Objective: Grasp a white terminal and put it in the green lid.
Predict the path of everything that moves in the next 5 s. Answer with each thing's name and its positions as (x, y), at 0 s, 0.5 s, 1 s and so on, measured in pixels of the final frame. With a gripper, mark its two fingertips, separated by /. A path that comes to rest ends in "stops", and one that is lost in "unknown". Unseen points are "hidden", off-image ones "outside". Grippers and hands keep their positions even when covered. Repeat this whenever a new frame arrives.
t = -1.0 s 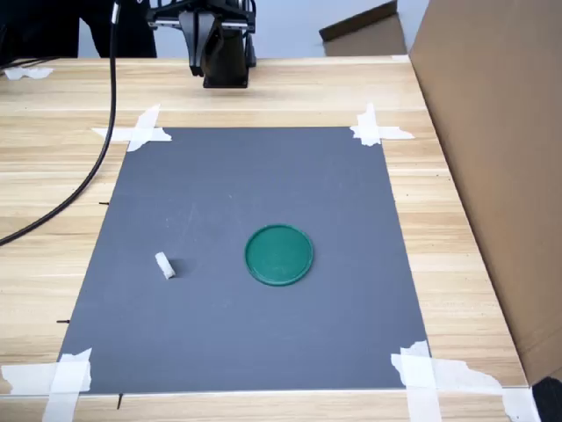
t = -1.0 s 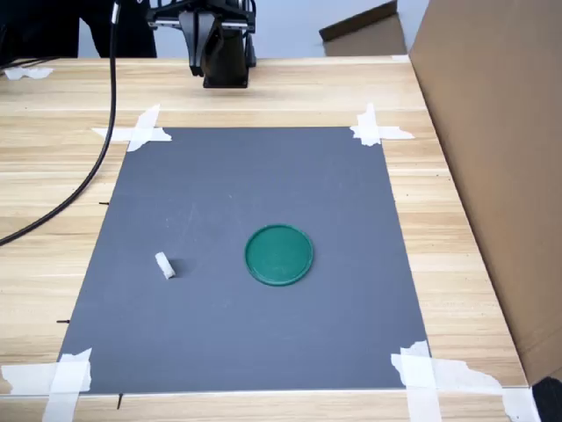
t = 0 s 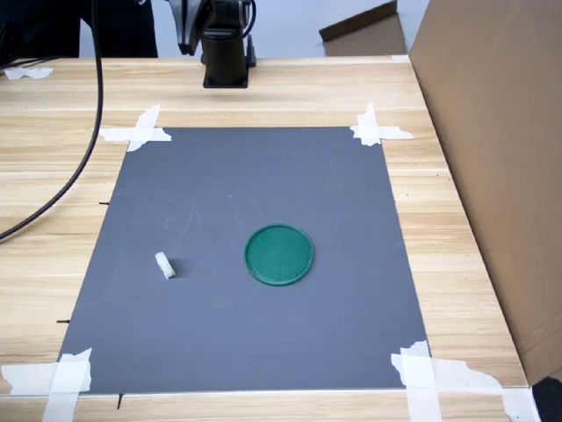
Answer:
black robot gripper: (184, 54)/(191, 54) (175, 76)/(184, 75) (182, 116)/(203, 112) (163, 134)/(202, 123) (139, 161)/(186, 144) (103, 198)/(152, 176) (106, 229)/(154, 204) (124, 252)/(169, 228) (138, 268)/(180, 247) (148, 273)/(185, 255) (159, 253)/(174, 247)

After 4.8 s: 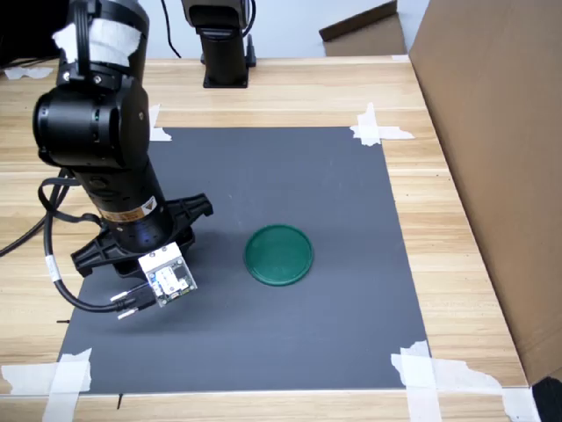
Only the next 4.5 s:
white terminal block: hidden hidden (193, 200) (281, 195) (277, 245) stops
black robot gripper: (158, 269)/(173, 262) (161, 235)/(175, 229) (186, 205)/(199, 197) (274, 202)/(288, 191) (269, 250)/(286, 239) (262, 244)/(291, 225) (243, 191)/(272, 175) (206, 76)/(219, 74) outside (184, 76)/(191, 76)

